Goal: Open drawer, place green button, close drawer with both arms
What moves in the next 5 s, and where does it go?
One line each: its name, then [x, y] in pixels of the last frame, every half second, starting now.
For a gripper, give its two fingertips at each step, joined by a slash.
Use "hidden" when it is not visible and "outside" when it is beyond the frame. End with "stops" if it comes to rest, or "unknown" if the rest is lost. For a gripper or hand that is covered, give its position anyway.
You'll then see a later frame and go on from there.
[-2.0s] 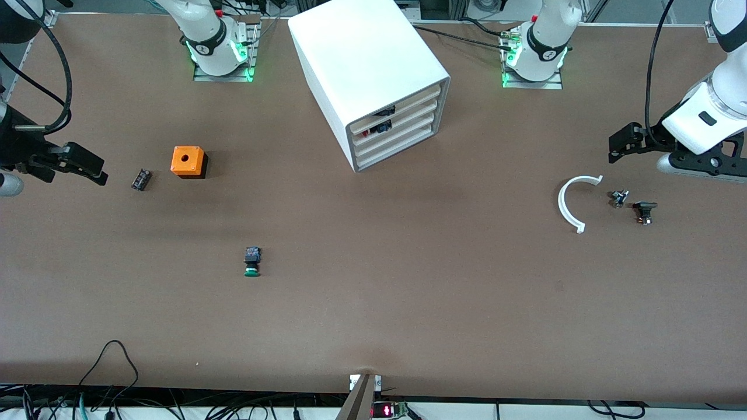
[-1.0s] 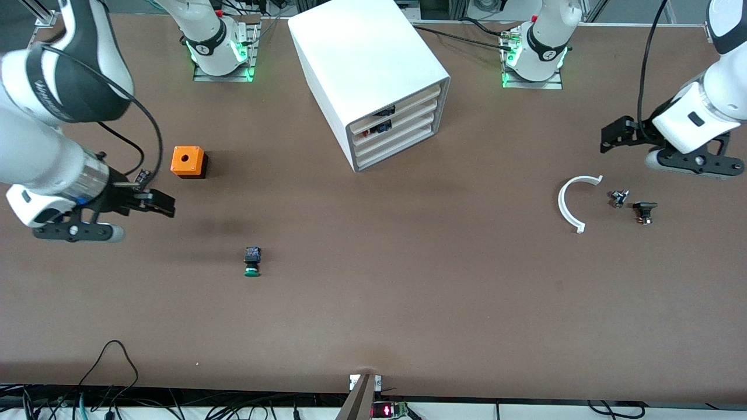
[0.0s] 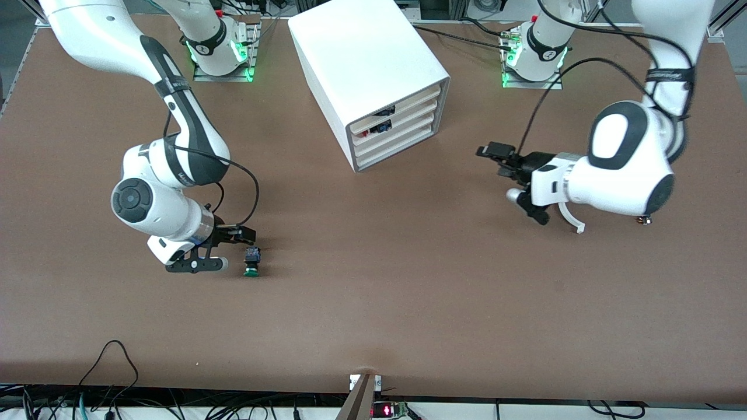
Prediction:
green button: [252, 261] [252, 261] [252, 262] [251, 263] [246, 263] [256, 251] [291, 227] [334, 211] [377, 199] [405, 192] [412, 189]
white drawer: [377, 118] [377, 118] [377, 118] [377, 118] [377, 118] [388, 132] [400, 148] [405, 155] [407, 159] stops
robot's left gripper: [477, 152]/[496, 170] [420, 146]/[435, 163] [410, 136]/[419, 151] [398, 129]/[404, 140] [399, 131]/[400, 134] [410, 148]/[411, 151] [423, 172]/[424, 175] [433, 186]/[436, 191] [437, 181]/[447, 198] [460, 176]/[480, 192] [504, 190]/[537, 204]
robot's right gripper: [217, 243]/[250, 242] [232, 250]/[262, 248] [239, 252]/[264, 251] [246, 255]/[259, 255] [241, 254]/[254, 254] [253, 234]/[267, 240] [289, 215]/[301, 225] [343, 186]/[352, 199] [392, 184]/[397, 197] [413, 186]/[417, 198] [420, 184]/[423, 195]

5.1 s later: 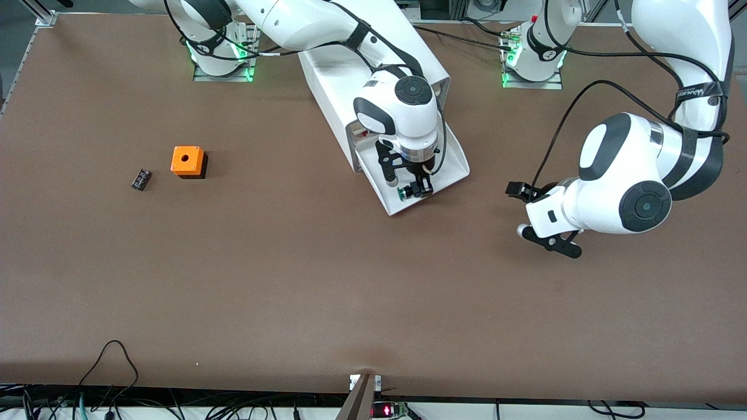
green button: [413, 189] [413, 192] [413, 192] [413, 192] [413, 192] [411, 189] [406, 181] [395, 162] [386, 148] [383, 142] [382, 140]
white drawer: [409, 161] [409, 161] [409, 161] [409, 161] [409, 161] [406, 157] [402, 150] [390, 134] [381, 122] [378, 119] [377, 118]
robot's left gripper: [510, 192]/[543, 206] [533, 210]/[571, 225] [530, 224]/[570, 229] [498, 234]/[533, 225] [448, 220]/[477, 209] [421, 209]/[448, 198] [418, 194]/[445, 183] [403, 171]/[431, 161] [394, 157]/[423, 149] [392, 148]/[421, 141] [393, 150]/[422, 142]
robot's right gripper: [420, 184]/[424, 195] [420, 179]/[427, 201] [398, 191]/[411, 218] [322, 224]/[344, 251] [242, 242]/[270, 263] [172, 229]/[207, 236] [125, 201]/[164, 199] [102, 174]/[144, 171] [90, 164]/[134, 161] [80, 170]/[126, 168] [69, 171]/[116, 169]

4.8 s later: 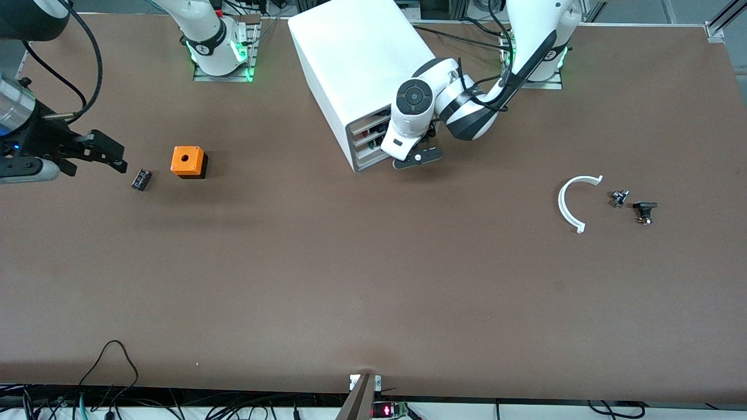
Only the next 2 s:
robot's left gripper: [391, 148]/[420, 140] [417, 170]/[449, 164] [478, 188]/[516, 188] [550, 179]/[595, 185] [612, 170]/[660, 174]
robot's right gripper: [76, 172]/[122, 169] [57, 171]/[105, 170] stops

